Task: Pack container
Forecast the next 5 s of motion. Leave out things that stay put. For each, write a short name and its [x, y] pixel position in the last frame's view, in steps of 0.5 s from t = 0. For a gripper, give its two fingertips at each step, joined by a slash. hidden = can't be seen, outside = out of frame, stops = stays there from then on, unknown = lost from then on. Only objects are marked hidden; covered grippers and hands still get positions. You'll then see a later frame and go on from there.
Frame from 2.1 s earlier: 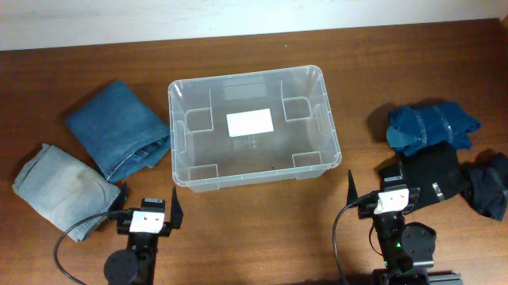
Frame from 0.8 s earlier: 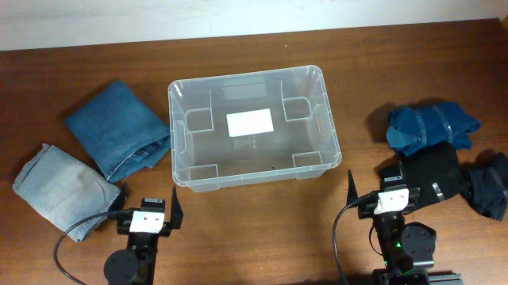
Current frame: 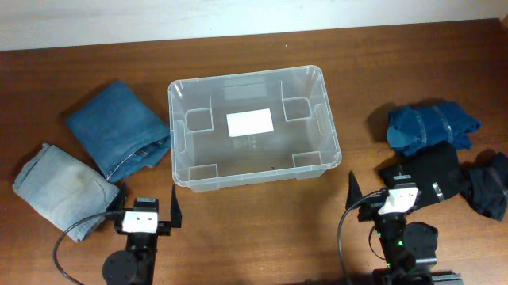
flat black taped garment: [422, 178] [422, 178] [422, 178] [422, 178] [418, 173] [412, 171] [376, 129] [316, 108] [254, 133] [229, 143] [229, 143]
left gripper: [124, 183]/[174, 184] [102, 158]/[161, 157] [111, 146]/[164, 146] [110, 143]/[163, 142] [110, 143]/[163, 142] [110, 143]/[163, 142] [110, 144]/[163, 144] [101, 150]/[152, 146] [83, 161]/[131, 147] [76, 165]/[123, 148] [76, 165]/[123, 148]
right gripper: [351, 171]/[400, 165] [367, 167]/[413, 162] [421, 158]/[437, 146] [444, 188]/[459, 170] [430, 186]/[437, 175] [424, 181]/[429, 174] [387, 145]/[390, 138] [323, 126]/[327, 122] [255, 140]/[263, 143] [285, 122]/[299, 131] [425, 98]/[439, 80]

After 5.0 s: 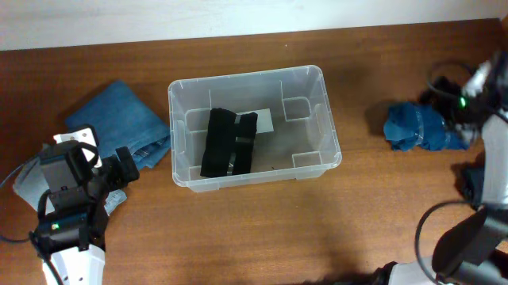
blue taped clothing bundle: [429, 126] [426, 125] [418, 123] [392, 118] [307, 108] [287, 134] stops
dark rolled clothing bundle: [487, 186] [487, 186] [487, 186] [487, 186] [487, 186] [487, 186] [487, 186] [487, 186] [482, 178] [461, 126] [349, 116]
right gripper: [425, 98]/[439, 80] [418, 131]/[429, 120] [414, 132]/[422, 123] [392, 132]/[396, 124] [310, 133]/[313, 128] [303, 129]/[311, 144] [370, 60]/[370, 95] outside [490, 173]/[494, 163] [473, 129]/[478, 119] [353, 118]/[359, 115]

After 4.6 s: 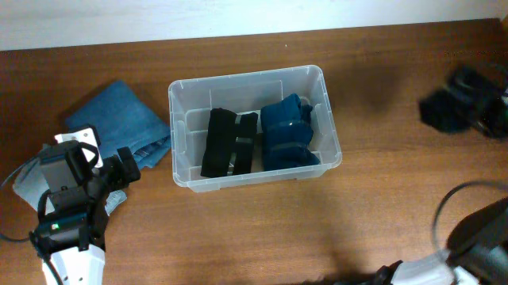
dark rolled clothing bundle: [452, 105] [311, 120] [209, 134] [212, 142] stops
folded light-wash jeans: [68, 192] [68, 192] [68, 192] [68, 192] [68, 192] [70, 190] [67, 184] [84, 146] [201, 87] [285, 113] [282, 122]
left gripper: [77, 165]/[124, 148] [77, 165]/[124, 148] [77, 165]/[124, 148] [70, 170]/[112, 162] [29, 196]/[56, 207] [43, 202]/[58, 208] [56, 192]/[60, 196] [69, 146]/[72, 151] [195, 90]/[197, 96] [284, 107]/[286, 117] [254, 110]/[259, 129]
right gripper: [466, 109]/[471, 100] [313, 121]/[318, 121] [202, 129]/[210, 140] [250, 109]/[259, 137] [368, 72]/[364, 107] [364, 75]/[361, 110] [363, 76]/[360, 111] [367, 76]/[364, 111] [379, 76]/[375, 111] stops

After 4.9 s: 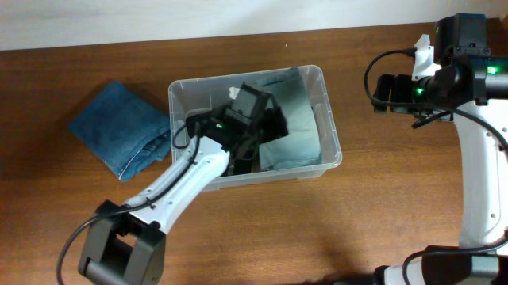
folded dark blue jeans: [121, 131] [121, 131] [122, 130] [126, 127] [102, 85] [226, 114] [221, 129] stops
left gripper: [280, 111]/[284, 131] [180, 109]/[188, 125] [102, 112]/[112, 124] [113, 132]/[116, 137] [94, 89]/[96, 96] [223, 112]/[225, 117] [221, 114]/[225, 138] [206, 75]/[208, 105] [206, 85]/[209, 115] [179, 74]/[183, 106] [149, 95]/[158, 132]
right gripper: [379, 76]/[375, 111] [379, 76]/[375, 111] [379, 76]/[375, 111] [379, 76]/[375, 111] [379, 76]/[375, 111] [379, 76]/[375, 111] [379, 76]/[375, 111] [379, 76]/[375, 111] [362, 73]/[361, 108] [337, 69]/[341, 103] [345, 89]/[352, 123]

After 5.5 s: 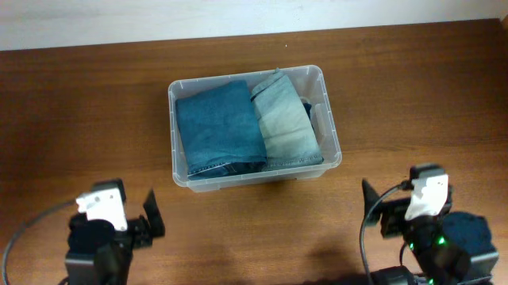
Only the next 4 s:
left gripper: [99, 198]/[151, 190] [107, 226]/[154, 218] [107, 226]/[154, 218] [107, 226]/[154, 218] [107, 226]/[154, 218] [108, 223]/[155, 215] [113, 200]/[161, 193] [118, 188]/[165, 181] [113, 188]/[161, 181]
right gripper: [364, 180]/[413, 170] [360, 210]/[406, 201] [364, 194]/[417, 187] [347, 169]/[398, 160] stops

